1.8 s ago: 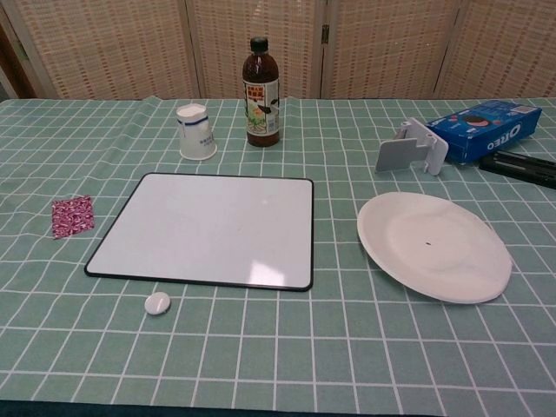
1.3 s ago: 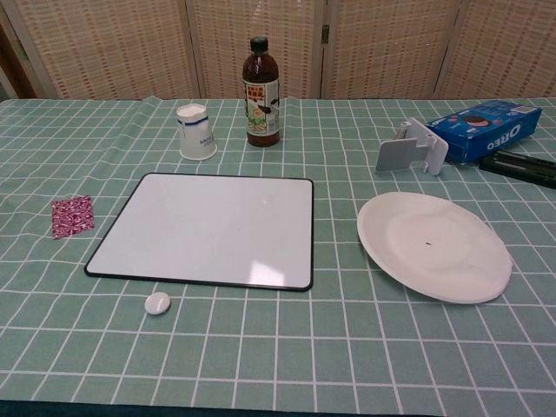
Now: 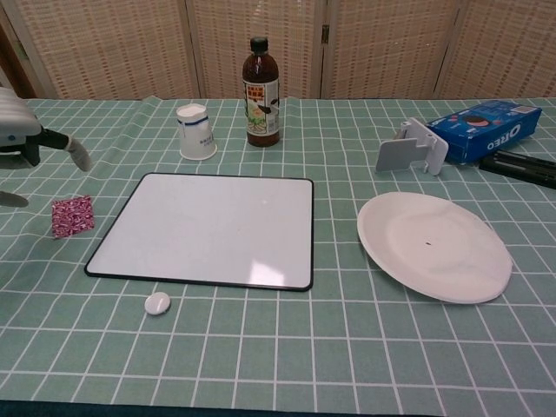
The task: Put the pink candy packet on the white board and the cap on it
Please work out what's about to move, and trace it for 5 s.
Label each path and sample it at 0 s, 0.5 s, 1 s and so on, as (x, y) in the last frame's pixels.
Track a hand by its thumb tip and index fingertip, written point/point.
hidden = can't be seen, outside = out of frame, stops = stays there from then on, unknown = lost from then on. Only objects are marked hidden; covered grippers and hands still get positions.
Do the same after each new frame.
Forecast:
pink candy packet: (73, 216) (73, 216) (73, 216) (73, 216) (69, 218) (52, 226) (48, 228) stops
left robot hand: (26, 203)/(87, 169) (45, 210)/(97, 187) (51, 196)/(98, 190) (63, 202)/(107, 195) (49, 210)/(93, 207) (27, 207)/(73, 198) (13, 214)/(65, 184) (7, 238)/(62, 198) (21, 241)/(69, 206) (26, 243)/(73, 211) (27, 245)/(71, 215)

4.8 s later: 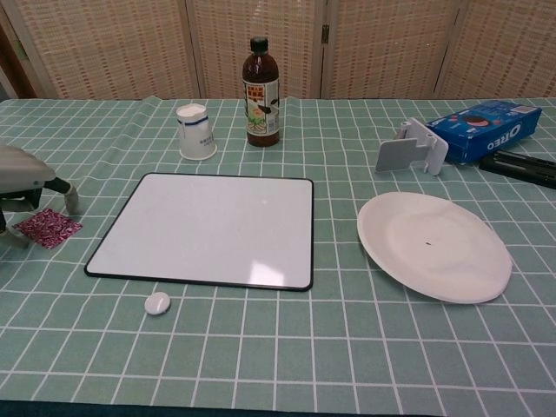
pink candy packet: (48, 228) (47, 228) (47, 231) (49, 215) (97, 208) (154, 212) (171, 227) stops
left robot hand: (26, 245)/(72, 214) (29, 246)/(70, 217) (31, 244)/(65, 220) (33, 227)/(66, 202) (80, 222)/(113, 194) (136, 225)/(169, 195) (144, 231)/(186, 197) (119, 249)/(166, 219) (116, 295)/(162, 270) (133, 310)/(175, 286) (144, 313)/(180, 291)

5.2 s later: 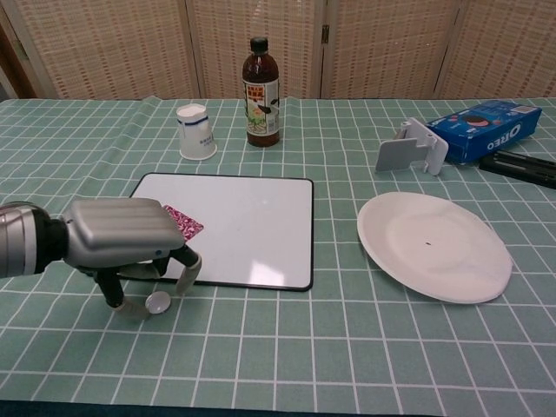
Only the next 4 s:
small round white cap: (158, 302) (159, 302) (157, 301) (149, 289) (150, 240) (162, 219) (169, 221) (175, 226) (175, 226)
left robot hand: (146, 315)/(180, 293) (148, 316)/(176, 294) (147, 315)/(171, 294) (139, 301)/(164, 281) (144, 253)/(162, 231) (158, 232)/(172, 211) (162, 222)/(182, 198) (164, 212)/(191, 186) (69, 159)/(89, 125)

